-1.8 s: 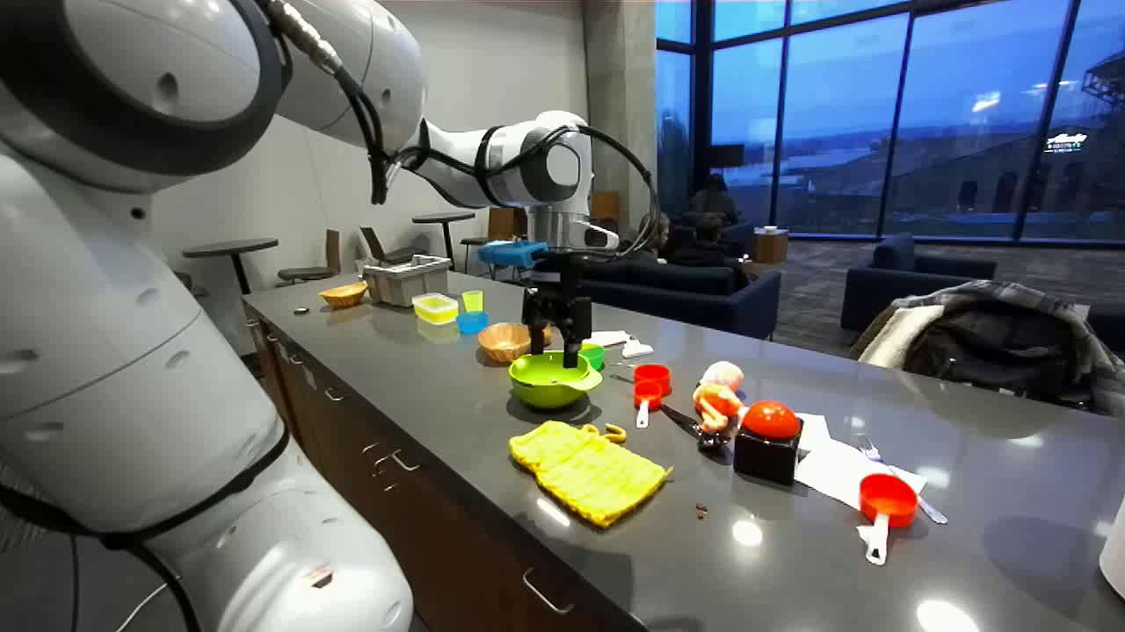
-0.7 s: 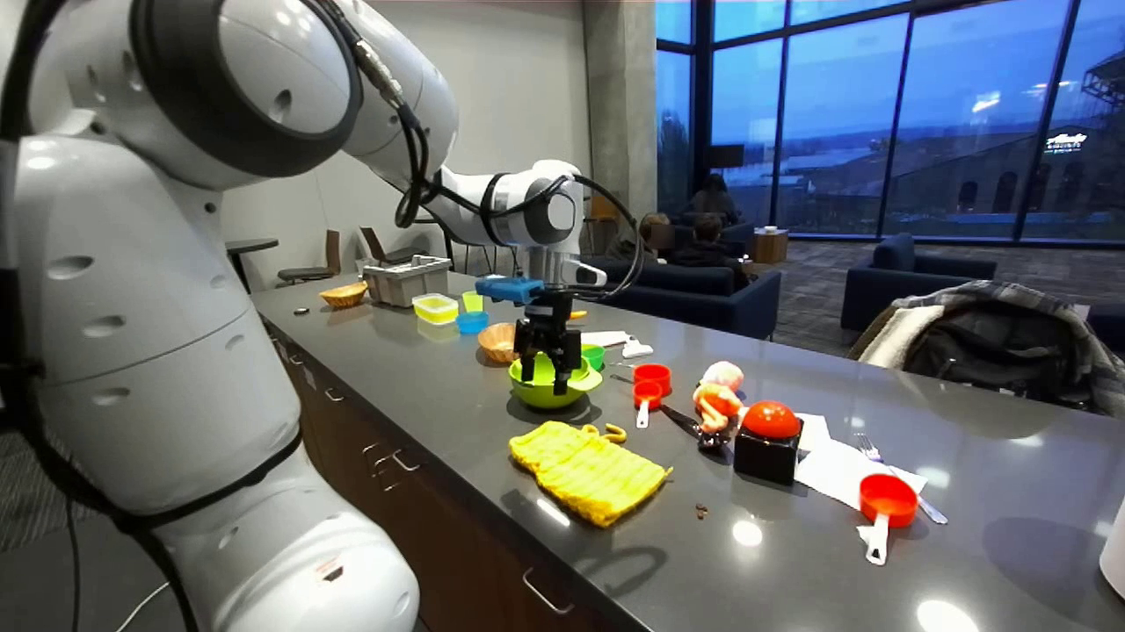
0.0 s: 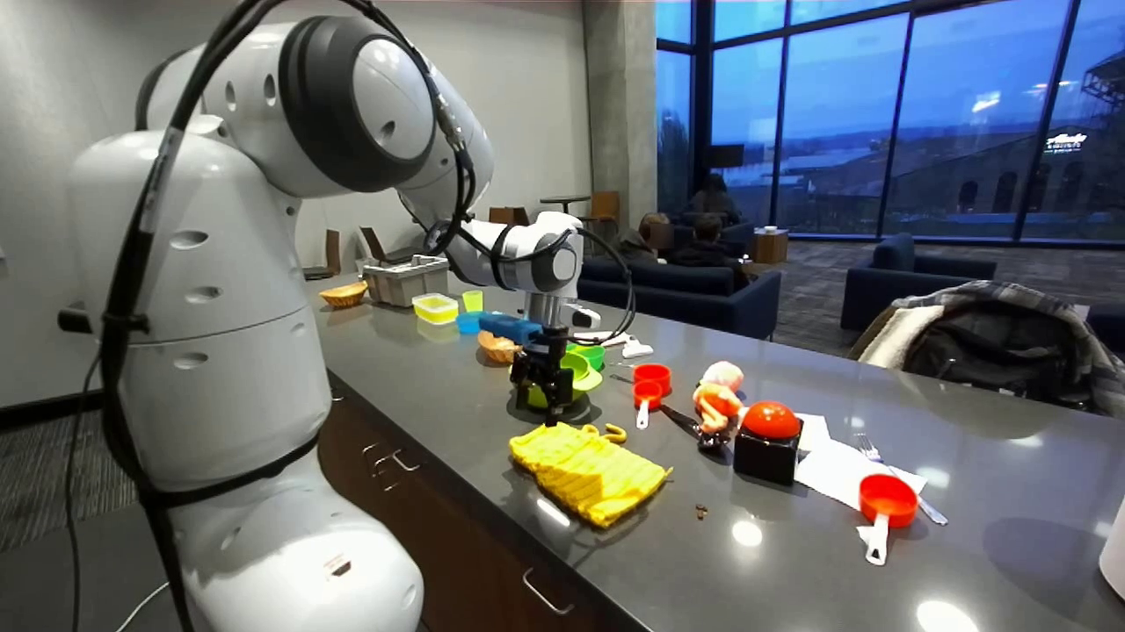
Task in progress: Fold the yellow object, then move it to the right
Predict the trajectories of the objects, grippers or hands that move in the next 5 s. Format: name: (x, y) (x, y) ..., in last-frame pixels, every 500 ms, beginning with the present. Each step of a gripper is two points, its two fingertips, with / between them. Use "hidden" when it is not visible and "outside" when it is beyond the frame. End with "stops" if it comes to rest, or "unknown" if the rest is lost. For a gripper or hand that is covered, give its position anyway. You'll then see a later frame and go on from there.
yellow knitted cloth: (587, 470) (587, 470) (587, 470) (587, 470) (587, 470) (584, 468) (578, 463) (576, 457) (564, 446) (571, 463) (575, 475)
gripper: (551, 426)/(523, 410) (550, 428)/(521, 412) (549, 436)/(522, 420) (544, 444)/(517, 428) (545, 447)/(518, 431) (543, 443)/(522, 431) (531, 433)/(528, 431) (531, 414)/(528, 413) (535, 386)/(533, 386) (549, 423)/(547, 421) (561, 481)/(559, 479)

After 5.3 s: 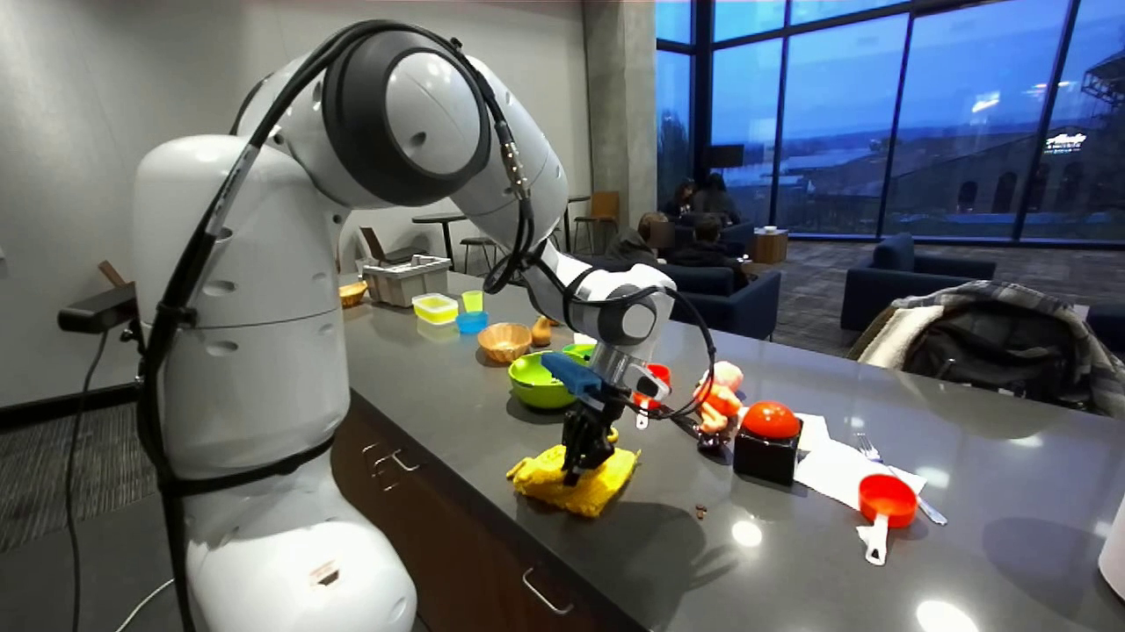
yellow knitted cloth: (575, 478) (575, 475) (575, 474) (575, 475) (575, 477) (575, 478) (575, 477) (578, 476) (598, 474) (617, 472) (624, 486)
gripper: (569, 484)/(565, 479) (571, 454)/(553, 439) (550, 426)/(524, 411) (561, 446)/(532, 435) (571, 459)/(538, 455) (576, 465)/(542, 465) (571, 469)/(554, 468) (567, 469)/(563, 468) (587, 469)/(583, 468) (610, 463)/(605, 462) (620, 476)/(615, 474)

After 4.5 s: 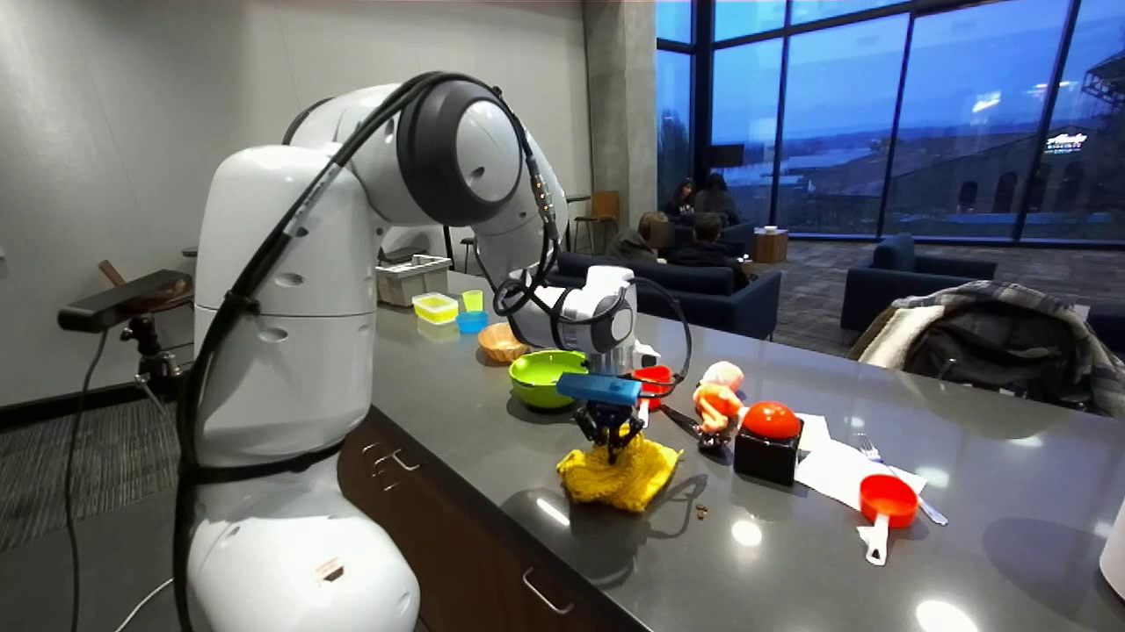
yellow knitted cloth: (619, 472) (624, 487) (630, 502) (623, 505) (613, 498) (603, 482) (598, 473) (598, 471) (600, 470) (615, 477) (631, 485)
gripper: (611, 464)/(606, 463) (621, 477)/(616, 475) (622, 485)/(617, 483) (612, 485)/(607, 482) (600, 486)/(595, 483) (590, 474)/(586, 472) (584, 462)/(580, 460) (584, 460)/(580, 458) (584, 459)/(580, 457) (585, 459)/(581, 457) (606, 465)/(602, 463)

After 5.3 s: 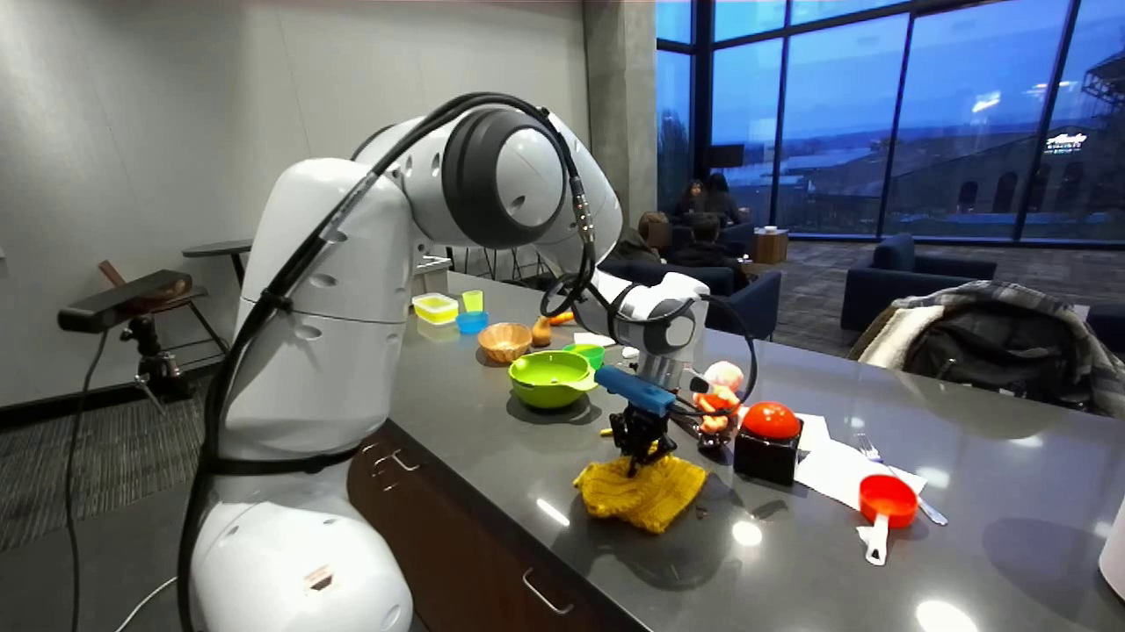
yellow knitted cloth: (642, 490) (667, 510) (692, 529) (714, 545) (730, 554) (746, 563) stops
gripper: (629, 478)/(625, 475) (650, 504)/(645, 501) (679, 513)/(674, 509) (703, 529)/(698, 525) (729, 545)/(723, 542) (748, 547)/(742, 543) (749, 546)/(743, 542) (749, 546)/(743, 542) (752, 548)/(740, 540) (769, 527)/(726, 503) (755, 461)/(699, 433)

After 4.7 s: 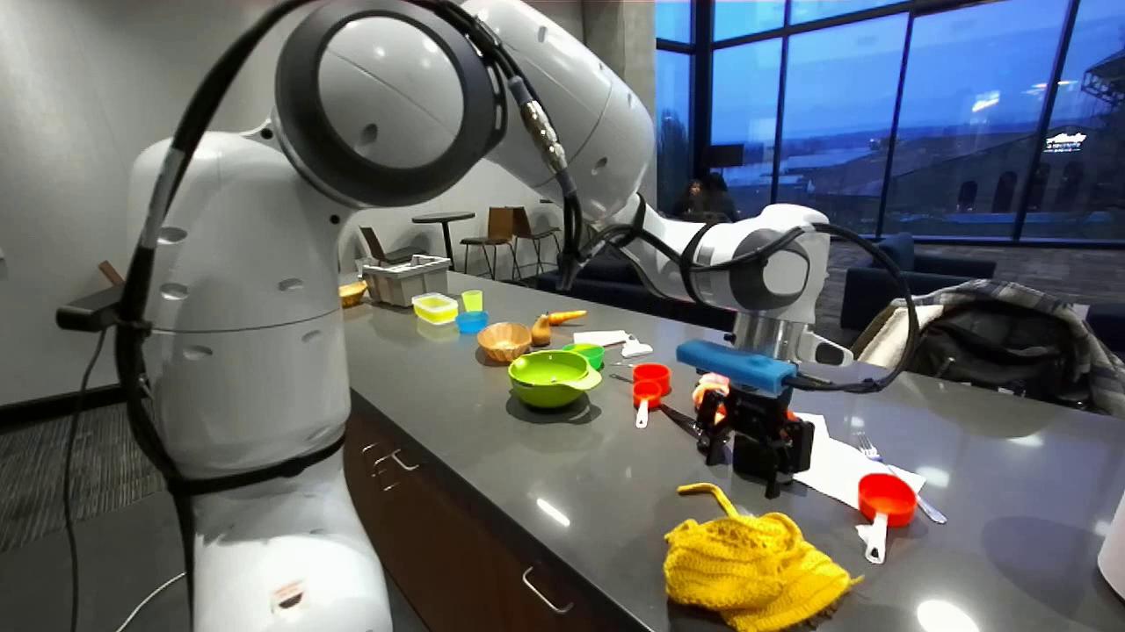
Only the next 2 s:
gripper: (770, 498)/(715, 469) (736, 432)/(683, 408) (691, 382)/(642, 365) (624, 366)/(582, 351) (573, 361)/(534, 348)

